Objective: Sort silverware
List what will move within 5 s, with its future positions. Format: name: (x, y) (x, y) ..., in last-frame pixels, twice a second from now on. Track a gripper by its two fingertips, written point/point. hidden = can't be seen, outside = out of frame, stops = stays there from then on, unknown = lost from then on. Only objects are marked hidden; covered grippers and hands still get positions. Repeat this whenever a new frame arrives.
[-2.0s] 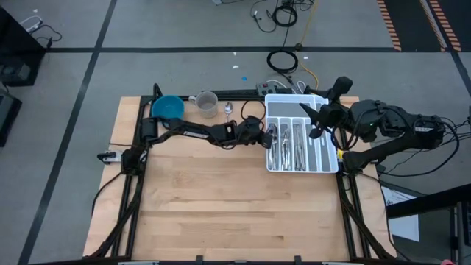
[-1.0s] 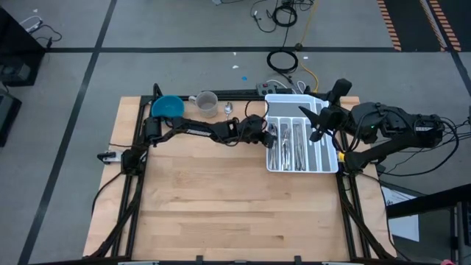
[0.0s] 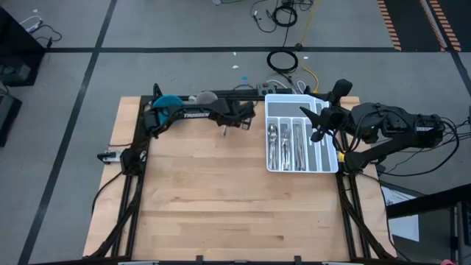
metal spoon: (227, 119) (227, 119) (227, 119) (227, 119) hidden hidden hidden (271, 146) stops
robot's left gripper: (229, 118)/(235, 120) (224, 124)/(230, 125) (225, 119)/(231, 120) (226, 123)/(226, 123) (230, 131)/(230, 131) (247, 131)/(247, 131) (252, 146)/(253, 146) (262, 142)/(263, 142) (274, 136)/(274, 136) (270, 139)/(270, 139) (270, 148)/(270, 148)
robot's right gripper: (300, 106)/(306, 93) (300, 106)/(307, 94) (299, 110)/(305, 97) (299, 111)/(304, 98) (299, 111)/(304, 98) (319, 99)/(328, 88) (330, 102)/(339, 93) (329, 105)/(337, 97) (329, 109)/(337, 98) stops

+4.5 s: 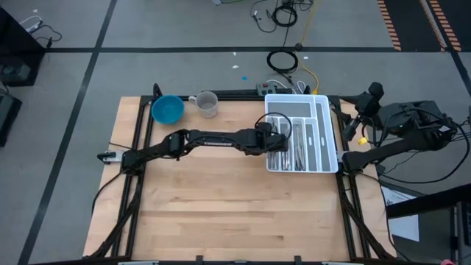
robot's left gripper: (270, 139)/(270, 139) (270, 148)/(270, 148) (268, 151)/(271, 152) (267, 139)/(273, 140) (248, 106)/(254, 111) (148, 81)/(152, 86) (142, 97)/(146, 101) (157, 133)/(158, 138) (166, 154)/(166, 157) (168, 161)/(168, 161) (171, 171)/(171, 171)
robot's right gripper: (331, 109)/(338, 99) (331, 109)/(337, 99) (329, 112)/(336, 101) (329, 114)/(335, 103) (360, 124)/(359, 112) (412, 116)/(406, 104) (386, 136)/(382, 124) (351, 151)/(345, 139) (326, 157)/(320, 147) (326, 171)/(316, 162) (325, 171)/(315, 162)

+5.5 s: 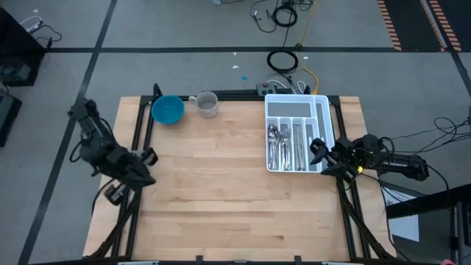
robot's left gripper: (157, 184)/(156, 185) (155, 175)/(154, 175) (155, 178)/(154, 178) (164, 188)/(164, 189) (163, 185)/(163, 186) (166, 195)/(166, 195) (173, 184)/(173, 185) (180, 171)/(180, 171) (184, 163)/(184, 163) (185, 153)/(185, 154) (185, 152)/(185, 153)
robot's right gripper: (320, 172)/(311, 163) (334, 177)/(323, 168) (332, 182)/(321, 173) (314, 183)/(306, 173) (314, 183)/(306, 173) (307, 182)/(300, 172) (306, 182)/(300, 172) (306, 186)/(299, 176) (301, 180)/(296, 169) (294, 169)/(291, 158) (291, 163)/(290, 153)

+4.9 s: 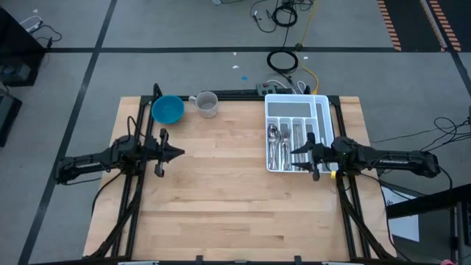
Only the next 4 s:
robot's right gripper: (291, 163)/(290, 153) (303, 179)/(296, 169) (292, 162)/(290, 152) (293, 162)/(292, 152) (301, 161)/(299, 150) stops

